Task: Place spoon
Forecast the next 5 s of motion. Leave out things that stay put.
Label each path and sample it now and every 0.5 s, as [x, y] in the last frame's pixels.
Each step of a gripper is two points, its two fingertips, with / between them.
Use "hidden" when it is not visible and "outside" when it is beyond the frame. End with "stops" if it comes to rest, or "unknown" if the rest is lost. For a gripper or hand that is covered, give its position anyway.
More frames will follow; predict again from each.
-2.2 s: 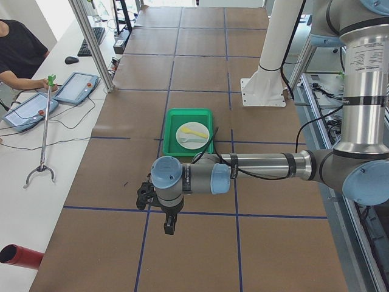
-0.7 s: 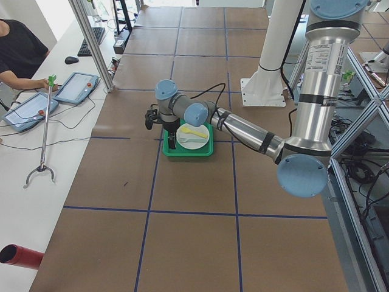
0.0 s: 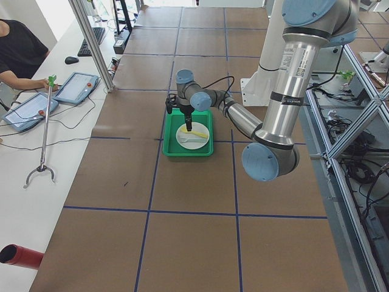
yellow spoon: [194, 132] [194, 132] [194, 132] [194, 132] [194, 132] [194, 132] [194, 132] [194, 131] [194, 130] [193, 125] [192, 117]
robot's left gripper: [189, 131]/[188, 119] [191, 134]/[190, 122] [192, 136]/[191, 126] [193, 137]/[192, 128] [193, 136]/[192, 128] [193, 135]/[193, 129] [193, 135]/[193, 130] [193, 134]/[193, 131] [193, 134]/[193, 132] [193, 129]/[193, 127] [191, 120]/[191, 118]

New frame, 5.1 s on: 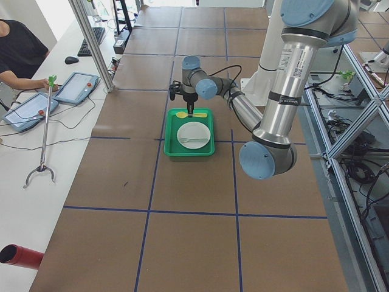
robot's left gripper: [191, 118]/[191, 116] [190, 111]/[190, 109] [191, 115]/[191, 113] [192, 118]/[192, 117] [192, 119]/[192, 117] [192, 120]/[192, 117] [191, 117]/[191, 113] [183, 109]/[184, 99] [164, 110]/[167, 98] [152, 139]/[160, 127] [158, 189]/[166, 170]

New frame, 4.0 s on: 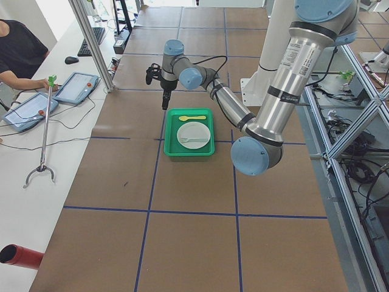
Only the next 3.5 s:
robot's left gripper: [163, 111]/[166, 99] [151, 142]/[159, 129] [159, 191]/[167, 172] [170, 218]/[176, 196] [175, 222]/[180, 199] stops

